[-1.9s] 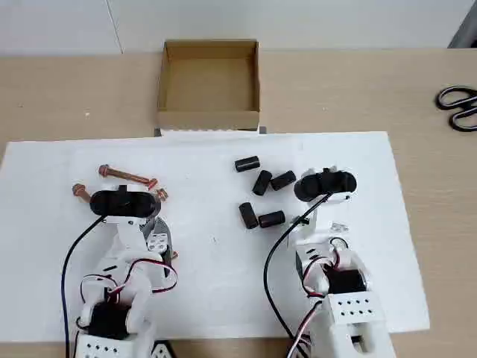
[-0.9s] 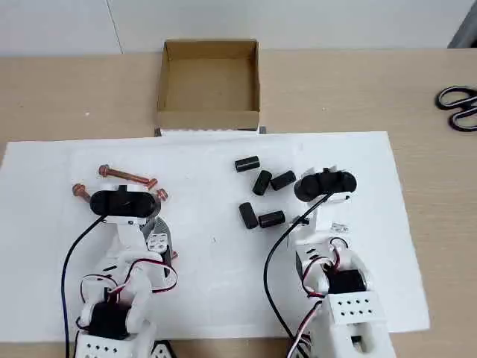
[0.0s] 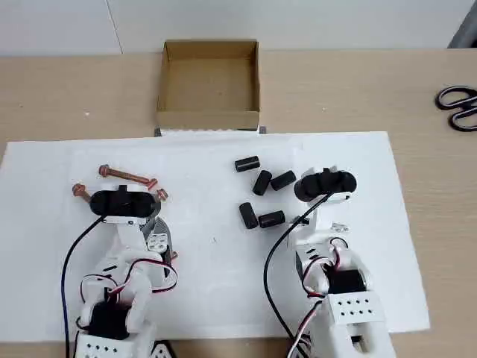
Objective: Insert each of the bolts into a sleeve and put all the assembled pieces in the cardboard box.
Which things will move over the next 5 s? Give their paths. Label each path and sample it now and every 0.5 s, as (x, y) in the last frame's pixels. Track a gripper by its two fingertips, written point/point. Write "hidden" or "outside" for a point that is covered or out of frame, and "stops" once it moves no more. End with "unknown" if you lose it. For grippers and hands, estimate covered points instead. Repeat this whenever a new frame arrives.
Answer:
left gripper: (142, 206)/(148, 206) (148, 207)/(154, 207) (152, 207)/(158, 207) (148, 197)/(155, 198) (142, 189)/(150, 190) (122, 187)/(129, 187) (113, 193)/(121, 193) (111, 194)/(118, 194) (111, 194)/(118, 194) (112, 198)/(119, 198) (113, 205)/(120, 205)
right gripper: (311, 195)/(317, 196) (306, 196)/(312, 197) (303, 195)/(309, 195) (314, 183)/(320, 184) (322, 176)/(329, 177) (321, 186)/(329, 186) (294, 202)/(303, 199) (259, 212)/(273, 206) (246, 218)/(265, 209) (242, 218)/(264, 208) (240, 216)/(263, 205)

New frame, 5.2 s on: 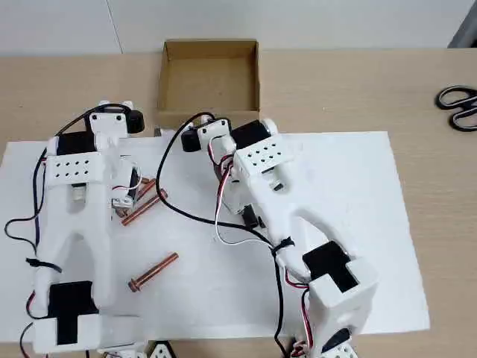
black sleeve: (248, 216) (248, 216) (248, 216) (248, 214) (267, 208) (300, 200) (333, 192) (340, 191) stops
left gripper: (113, 207)/(121, 207) (113, 207)/(121, 207) (113, 207)/(121, 207) (113, 207)/(121, 207) (106, 209)/(114, 207) (93, 211)/(103, 207) (80, 213)/(92, 207) (74, 213)/(86, 205) (70, 211)/(82, 202) (72, 208)/(85, 196) (75, 204)/(87, 190)
right gripper: (238, 215)/(262, 204) (240, 219)/(262, 209) (240, 219)/(258, 212) (240, 216)/(254, 210) (259, 210)/(274, 205) (292, 202)/(308, 199) (325, 195)/(341, 192) (332, 193)/(348, 191) stops

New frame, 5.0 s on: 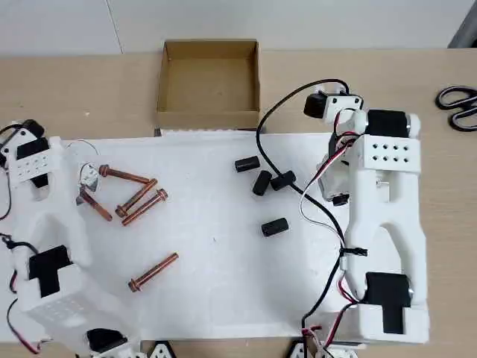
copper bolt: (93, 203) (93, 201) (93, 200) (98, 188) (111, 155) (136, 151) (149, 167) (156, 182) (162, 196) (181, 200) (198, 198)
black sleeve: (339, 193) (339, 193) (339, 193) (334, 193) (321, 193) (318, 194) (327, 208) (325, 211) (317, 213) hidden hidden
left gripper: (75, 204)/(87, 190) (76, 201)/(88, 189) (78, 197)/(88, 188) (85, 182)/(95, 175) (99, 146)/(110, 140) (127, 143)/(140, 140) (142, 166)/(158, 164) (147, 177)/(163, 175) (149, 185)/(165, 181) (163, 188)/(179, 184) (180, 187)/(196, 182)
right gripper: (331, 195)/(347, 193) (331, 195)/(347, 193) (331, 195)/(347, 193) (326, 195)/(342, 193) (313, 195)/(329, 192) (309, 197)/(326, 195) (317, 214)/(336, 211) (316, 216)/(334, 212) (308, 216)/(326, 211) (264, 233)/(279, 224) (241, 239)/(254, 229)

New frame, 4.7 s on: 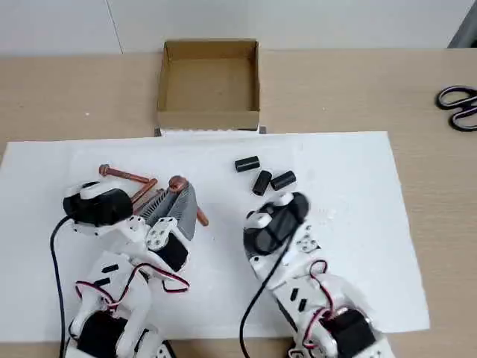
copper bolt: (189, 201) (204, 197) (213, 201) (214, 206) (216, 210) (216, 215) (220, 226) (225, 237) (227, 235) (234, 239) (265, 225)
left gripper: (172, 189)/(188, 184) (185, 186)/(202, 180) (195, 189)/(212, 185) (197, 191)/(214, 188) (199, 195)/(216, 192) (199, 200)/(216, 197) (204, 213)/(220, 213) (209, 223)/(225, 226) (211, 222)/(227, 225) (214, 222)/(236, 240) (177, 210)/(192, 220)
right gripper: (250, 239)/(263, 229) (235, 239)/(247, 228) (230, 239)/(242, 228) (230, 239)/(243, 227) (227, 244)/(240, 233) (225, 247)/(238, 236) (225, 248)/(238, 236) (226, 248)/(238, 237) (227, 245)/(240, 234) (230, 245)/(243, 233) (258, 229)/(273, 221)

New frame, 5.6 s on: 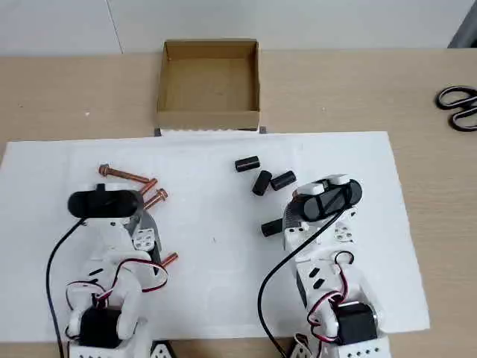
copper bolt: (302, 209) (297, 151) (280, 77) (255, 51) (245, 61) (244, 74) (244, 87) (244, 92) stops
black sleeve: (300, 209) (297, 151) (279, 79) (254, 52) (245, 62) (244, 75) (244, 88) hidden hidden (244, 93) (244, 93)
left gripper: (132, 196)/(140, 197) (137, 205)/(143, 205) stops
right gripper: (292, 211)/(309, 206) (288, 156)/(305, 150) (271, 84)/(287, 80) (247, 58)/(263, 53) (238, 67)/(253, 62) (238, 79)/(253, 74) (238, 91)/(253, 86) (236, 100)/(255, 95) (243, 133)/(263, 130) (249, 162)/(270, 163) (251, 173)/(272, 178)

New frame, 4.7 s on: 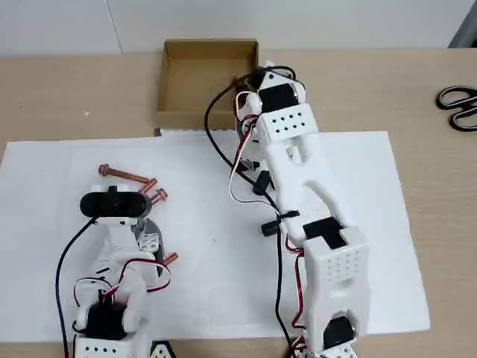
black sleeve: (262, 183) (262, 183) (262, 183) (261, 183) (260, 182) (262, 161) (288, 158) (310, 196) (333, 226) (334, 227) (333, 231)
left gripper: (138, 207)/(144, 207) (138, 207)/(144, 207) (138, 207)/(144, 207) (138, 207)/(144, 207) (138, 207)/(144, 207) (132, 197)/(138, 197) (117, 163)/(123, 162) (101, 117)/(108, 115) (97, 133)/(103, 129) (99, 173)/(104, 165) (92, 178)/(101, 164)
right gripper: (250, 169)/(271, 172) (251, 177)/(272, 183) (250, 180)/(271, 186) (251, 180)/(269, 186) (252, 178)/(267, 184) (254, 157)/(269, 163) (280, 154)/(296, 160) (302, 192)/(318, 198) (325, 222)/(342, 228) (326, 223)/(343, 230) (325, 226)/(342, 233)

